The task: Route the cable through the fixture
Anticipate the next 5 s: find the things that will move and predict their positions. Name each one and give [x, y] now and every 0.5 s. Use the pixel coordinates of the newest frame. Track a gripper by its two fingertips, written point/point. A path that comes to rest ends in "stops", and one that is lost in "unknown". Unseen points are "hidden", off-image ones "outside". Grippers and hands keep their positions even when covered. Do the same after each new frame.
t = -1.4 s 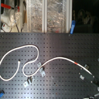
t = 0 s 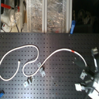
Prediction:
white cable with red band: [37, 60] [36, 59] [36, 59] [36, 58] [36, 58] stops
robot's right gripper: [88, 73]/[88, 72] [83, 72]/[84, 71] [85, 70]/[85, 69] [84, 69]/[84, 68] [81, 69]/[81, 68] [80, 68]/[81, 67] [78, 68]/[79, 67] [79, 68]/[79, 67] [79, 69]/[80, 68] [77, 70]/[77, 69] [77, 68]/[77, 67]

